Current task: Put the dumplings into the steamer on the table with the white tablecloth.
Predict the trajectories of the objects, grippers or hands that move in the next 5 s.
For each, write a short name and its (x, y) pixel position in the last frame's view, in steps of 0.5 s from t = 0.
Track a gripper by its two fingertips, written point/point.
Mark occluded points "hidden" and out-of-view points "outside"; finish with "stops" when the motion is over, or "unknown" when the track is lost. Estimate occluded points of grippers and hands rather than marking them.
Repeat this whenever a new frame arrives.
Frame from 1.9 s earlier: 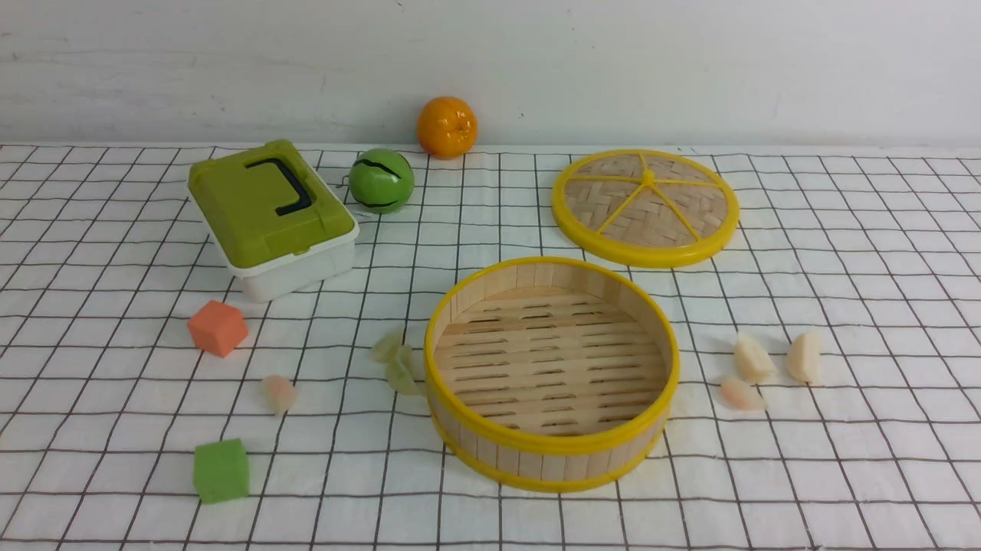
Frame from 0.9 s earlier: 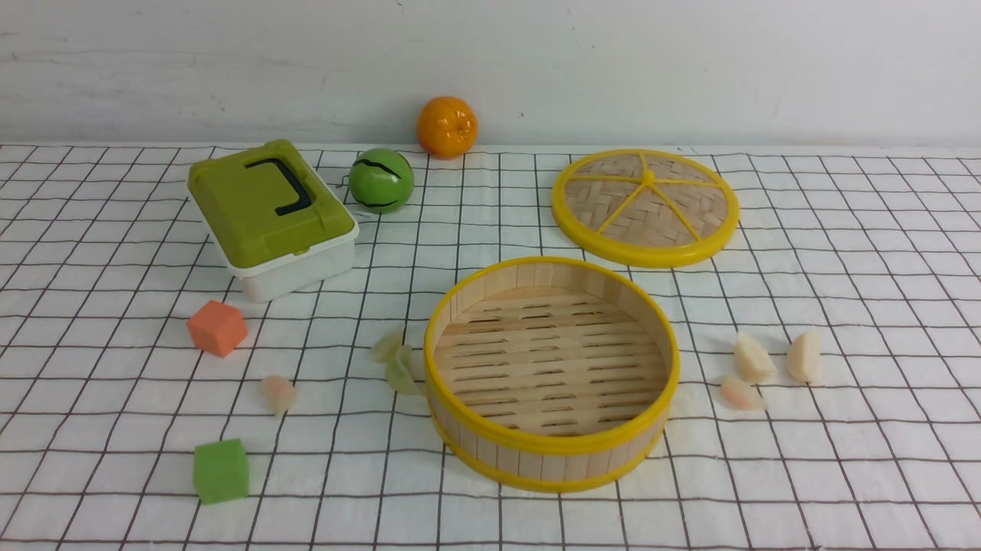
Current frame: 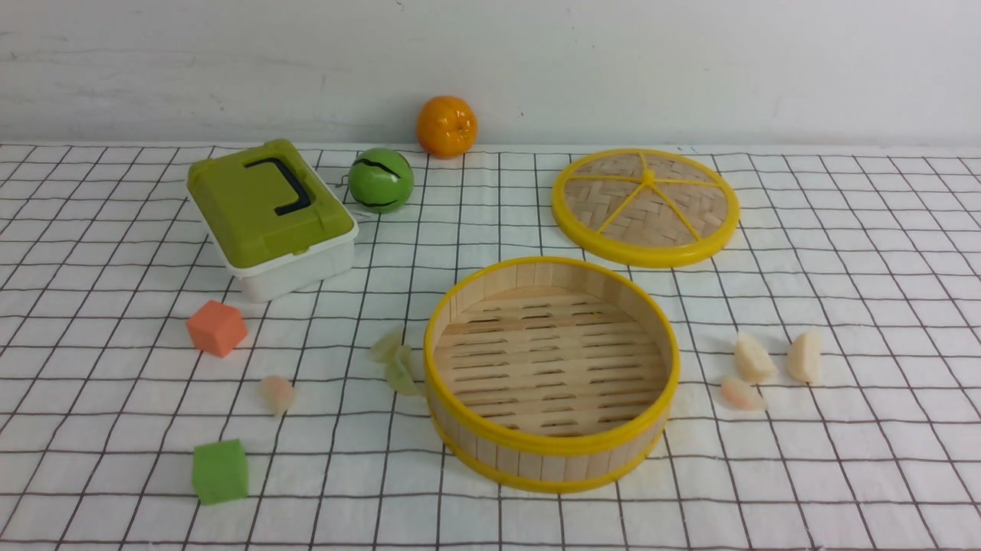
pink dumpling: (277, 393) (277, 393) (277, 393) (277, 393) (277, 393) (276, 393) (270, 389) (353, 286) (504, 318) (503, 335) (504, 336)
robot's left gripper: outside outside outside (234, 326)/(234, 326) (332, 341)/(332, 341) (250, 366)/(286, 360) (264, 394)/(291, 388) (349, 289)/(372, 287) (506, 314)/(528, 316) (498, 332)/(526, 335) (384, 86)/(435, 94)
robot's right gripper: outside outside outside (903, 515)/(905, 515) (843, 519)/(845, 519) (862, 536)/(865, 536) (854, 529)/(856, 529) (848, 514)/(850, 513) (832, 509)/(834, 508) (807, 503)/(809, 503) (804, 505)/(806, 505)

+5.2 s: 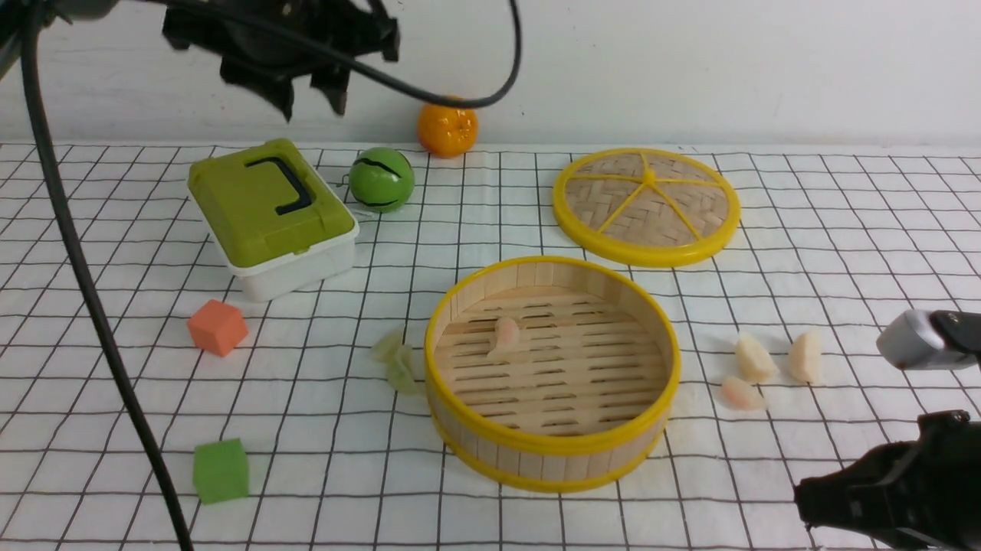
green dumpling: (386, 346) (386, 346) (383, 349) (379, 346) (386, 271) (570, 361) (559, 347) (582, 347) (599, 350) stops
robot's left gripper: (297, 99)/(345, 101) (365, 325)/(402, 328) (379, 339)/(408, 342) (381, 331)/(392, 332) (385, 251)/(396, 251) (576, 343)/(587, 342) (558, 321)/(560, 321) (534, 295)/(573, 292) (387, 178)/(419, 181) (368, 347)/(397, 343) (378, 348)/(413, 343)
robot's right gripper: (803, 505)/(806, 504) (801, 499)/(804, 499) (798, 496)/(803, 495) (796, 495)/(801, 494) (794, 496)/(800, 495) (788, 499)/(794, 498) (786, 502)/(793, 501) (784, 500)/(792, 499) (784, 500)/(792, 499) (785, 492)/(793, 491) (785, 491)/(793, 490)

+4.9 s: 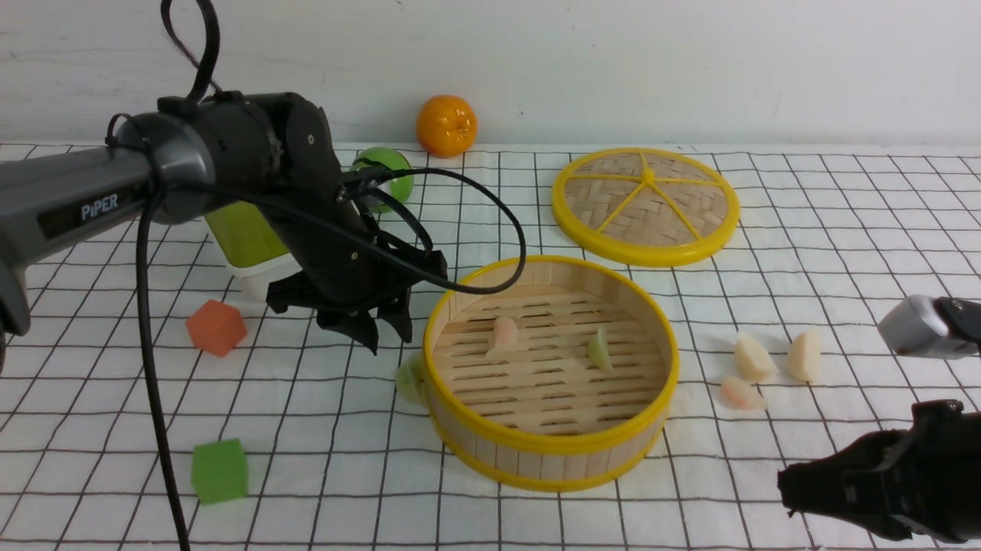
green dumpling: (412, 380) (412, 383) (405, 380) (415, 306) (476, 315) (549, 346) stops
robot's left gripper: (379, 338)/(410, 332) (389, 368)/(426, 366) (401, 362)/(406, 362) (388, 287)/(388, 287) (577, 276)/(577, 276) (557, 325)/(557, 325) (534, 294)/(573, 295) outside (66, 201)/(66, 201) (33, 434)/(33, 434) (82, 418)/(82, 418)
robot's right gripper: (785, 491)/(793, 490) (785, 491)/(793, 489) (784, 490)/(793, 489) (783, 491)/(793, 490) (783, 491)/(793, 489) (777, 493)/(787, 492) (775, 492)/(786, 490) (891, 460)/(908, 458) (850, 372)/(898, 370) (784, 340)/(826, 343) (798, 347)/(828, 349)

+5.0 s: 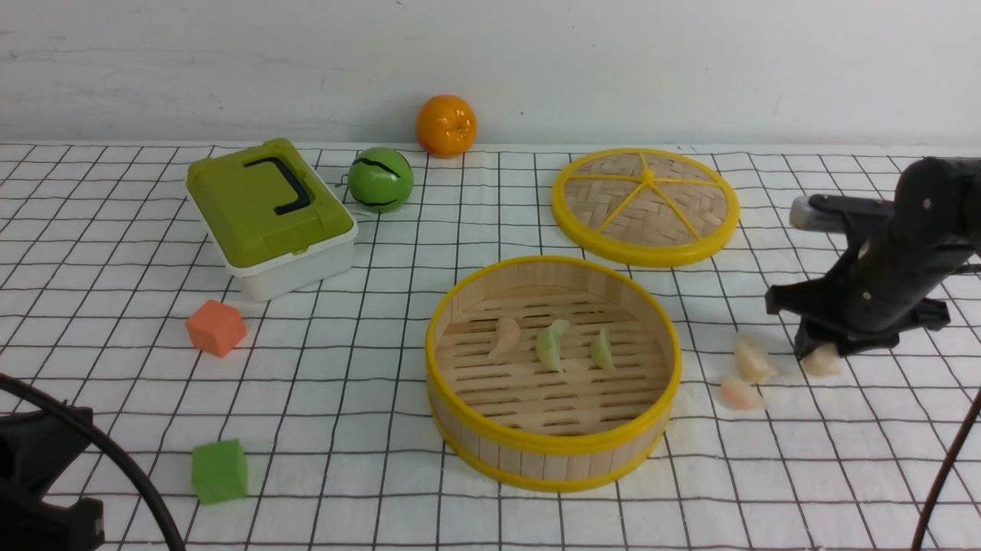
white dumpling: (820, 357) (592, 334) (501, 384) stops
white dumpling: (753, 360) (753, 360) (753, 360) (753, 360) (753, 360) (751, 360) (749, 363) (749, 367) (738, 374) (663, 378) (588, 381)
robot's right gripper: (798, 347)/(828, 349) (572, 308)/(601, 307) (472, 369)/(502, 365) (474, 346)/(521, 337) (737, 323)/(788, 318) (713, 353)/(751, 347) (733, 348)/(737, 348) (755, 347)/(768, 344) (725, 378)/(757, 374) (732, 330)/(760, 329) (529, 363)/(555, 360)

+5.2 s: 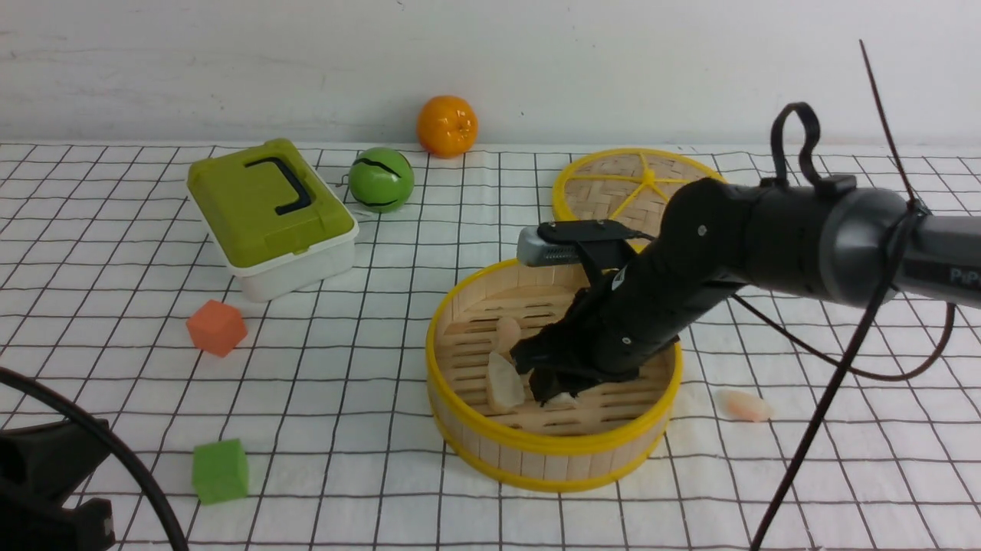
pink dumpling: (745, 406) (745, 406) (745, 406) (745, 406) hidden hidden (715, 404) (609, 363) (606, 374) (603, 385) (602, 387)
robot's right gripper: (534, 388)/(561, 383) (540, 388)/(571, 385) (575, 322)/(631, 310) (725, 418)/(761, 388) (726, 423)/(749, 400) (722, 416)/(741, 397) (752, 408)/(768, 398) (590, 345)/(608, 342) (574, 378)/(611, 373) (626, 251)/(665, 243) (956, 119)/(956, 119)

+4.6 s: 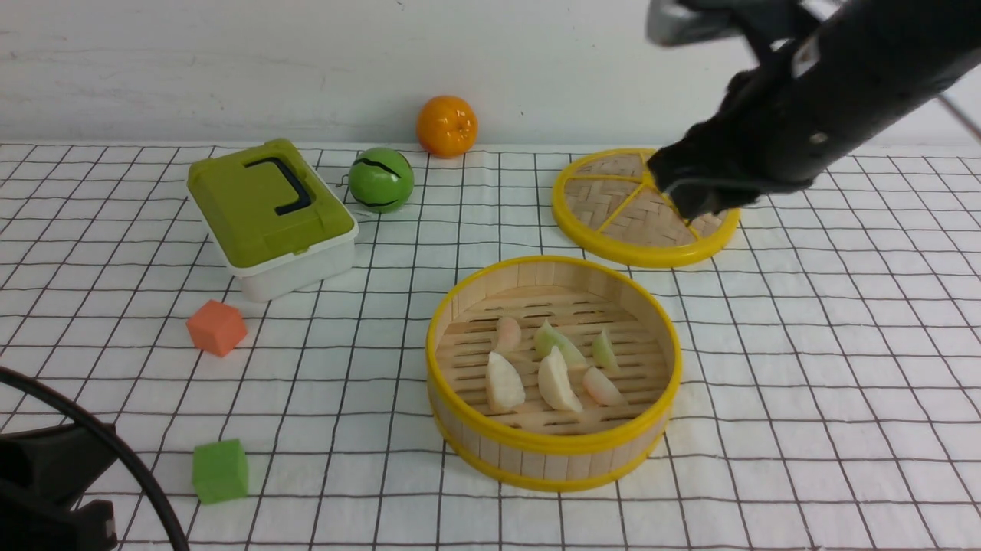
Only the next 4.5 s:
robot's left gripper: (94, 433)/(109, 434) (93, 433)/(110, 434) (92, 433)/(111, 435) (91, 433)/(112, 435) (90, 433)/(113, 435) (88, 434)/(114, 436) (22, 547)/(48, 547) outside stops
robot's right gripper: (683, 199)/(709, 192) (966, 188)/(966, 188) outside outside outside outside stops

